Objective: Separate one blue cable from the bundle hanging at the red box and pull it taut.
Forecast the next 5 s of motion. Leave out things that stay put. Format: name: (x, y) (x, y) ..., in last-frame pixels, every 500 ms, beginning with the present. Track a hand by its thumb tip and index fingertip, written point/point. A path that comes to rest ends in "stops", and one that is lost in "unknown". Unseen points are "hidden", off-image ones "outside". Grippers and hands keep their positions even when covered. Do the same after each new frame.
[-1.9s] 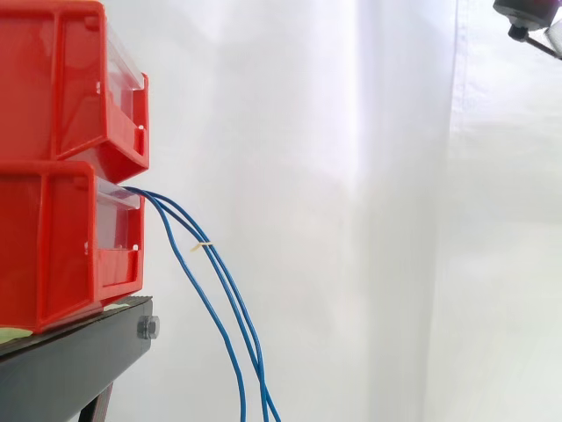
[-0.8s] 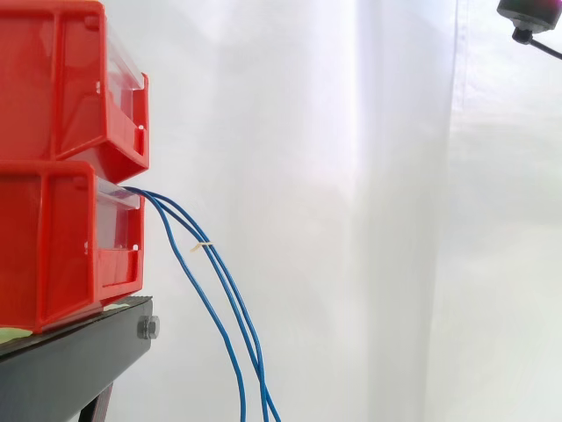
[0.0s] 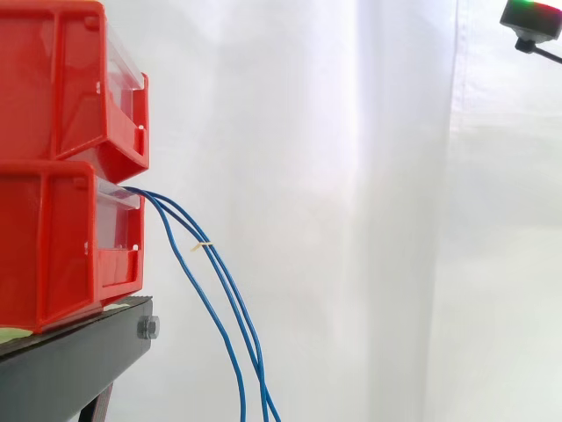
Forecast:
five-fingered robot hand: (560, 0)/(529, 0) (560, 0)/(516, 0) (560, 0)/(507, 15) (560, 0)/(482, 60) (554, 8)/(448, 97) (532, 38)/(413, 141) (505, 61)/(388, 162) (482, 82)/(370, 177) (455, 124)/(347, 213) (434, 158)/(328, 240) (425, 170)/(322, 249)

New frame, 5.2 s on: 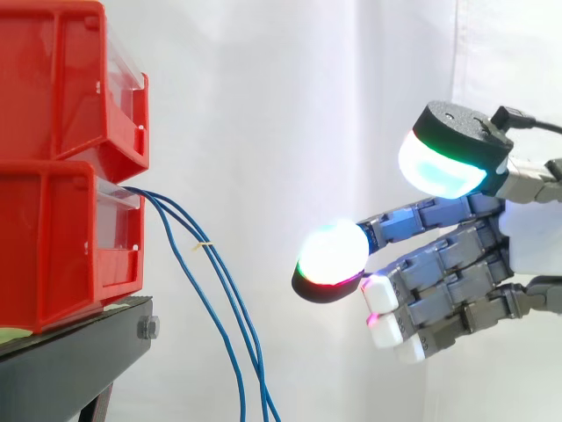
plain blue cable: (226, 278) (226, 278) (226, 278) (226, 278) (223, 279) (220, 280) (223, 278) (234, 277) (249, 276) (297, 257) (332, 235)
blue cable with yellow tag: (230, 280) (230, 280) (230, 280) (230, 280) (229, 279) (227, 279) (229, 277) (238, 276) (251, 273) (298, 255) (333, 231)
plain blue cable: (199, 290) (199, 290) (199, 290) (199, 290) (198, 290) (198, 290) (189, 292) (193, 290) (204, 286) (276, 266) (219, 277)
five-fingered robot hand: (423, 173)/(321, 252) (417, 180)/(313, 259) (390, 196)/(290, 273) (340, 254)/(238, 329) (324, 261)/(223, 333) (315, 281)/(212, 353) (290, 279)/(182, 351) (279, 269)/(172, 341) (276, 253)/(176, 326) (293, 215)/(209, 284) (309, 188)/(242, 244)

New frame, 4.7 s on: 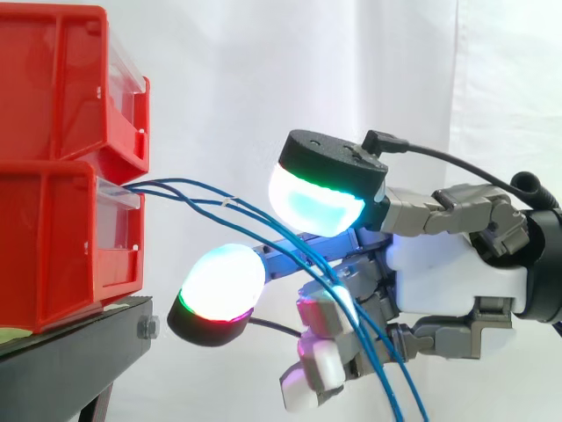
plain blue cable: (308, 251) (349, 224) (347, 226) (345, 228) (342, 229) (332, 240) (327, 248) (344, 242) (343, 235) (343, 227) (350, 223)
blue cable with yellow tag: (308, 247) (350, 221) (348, 223) (346, 225) (343, 228) (331, 236) (326, 242) (348, 238) (351, 226) (354, 214) (359, 211)
plain blue cable: (292, 257) (170, 291) stops
five-fingered robot hand: (296, 211)/(214, 280) (317, 172)/(260, 220) (315, 172)/(265, 227) (313, 172)/(270, 234) (311, 172)/(276, 241) (327, 218)/(286, 260) (342, 247)/(297, 276) (350, 216)/(308, 274) (350, 215)/(310, 257) (350, 213)/(312, 240) (348, 195)/(313, 234)

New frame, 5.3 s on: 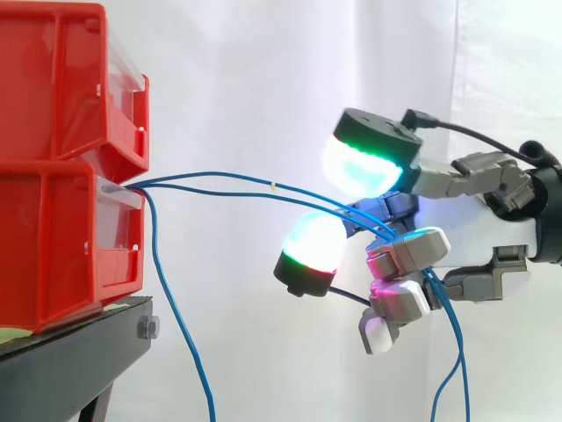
plain blue cable: (357, 222) (355, 221) (353, 222) (352, 222) (351, 217) (345, 213) (343, 208) (340, 212) (344, 221) (360, 216) (360, 224)
blue cable with yellow tag: (363, 214) (361, 219) (359, 219) (356, 217) (353, 214) (349, 209) (352, 190) (350, 189) (347, 204) (361, 211) (345, 234)
five-fingered robot hand: (346, 178)/(313, 235) (339, 198)/(315, 230) (340, 200)/(315, 230) (352, 206)/(317, 228) (360, 205)/(320, 224) (345, 196)/(320, 224) (365, 206)/(331, 206) (341, 167)/(324, 202) (356, 207)/(317, 218) (328, 171)/(306, 220) (339, 197)/(300, 230)

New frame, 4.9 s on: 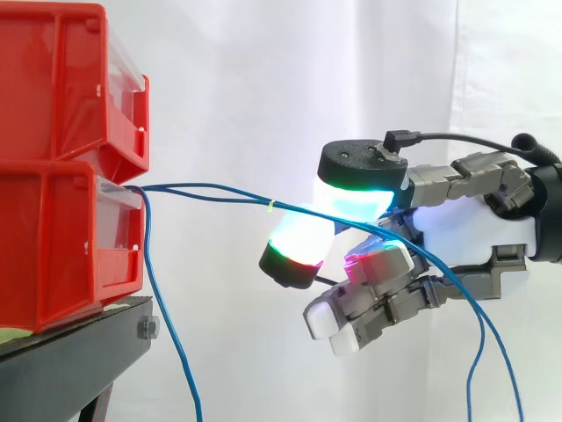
plain blue cable: (357, 226) (370, 218) (376, 214) (350, 224) (351, 227) (351, 227) (351, 233) (350, 232) (353, 227) (360, 215) (362, 223)
blue cable with yellow tag: (369, 225) (252, 268) (241, 278) (240, 279) (240, 279) (240, 279) (240, 279) (240, 279) (237, 279) (231, 280) (227, 281)
five-fingered robot hand: (339, 205)/(300, 229) (341, 168)/(299, 231) (339, 167)/(299, 229) (335, 198)/(300, 230) (336, 201)/(303, 232) (339, 204)/(306, 231) (342, 188)/(319, 247) (345, 207)/(323, 248) (351, 210)/(327, 243) (361, 198)/(334, 228) (372, 212)/(349, 245)

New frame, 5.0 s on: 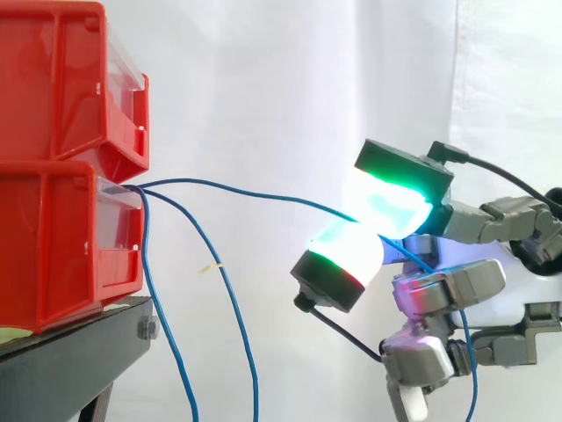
plain blue cable: (362, 223) (363, 232) (364, 233) stops
five-fingered robot hand: (372, 212)/(349, 245) (378, 223)/(357, 255) (379, 225)/(357, 255) stops

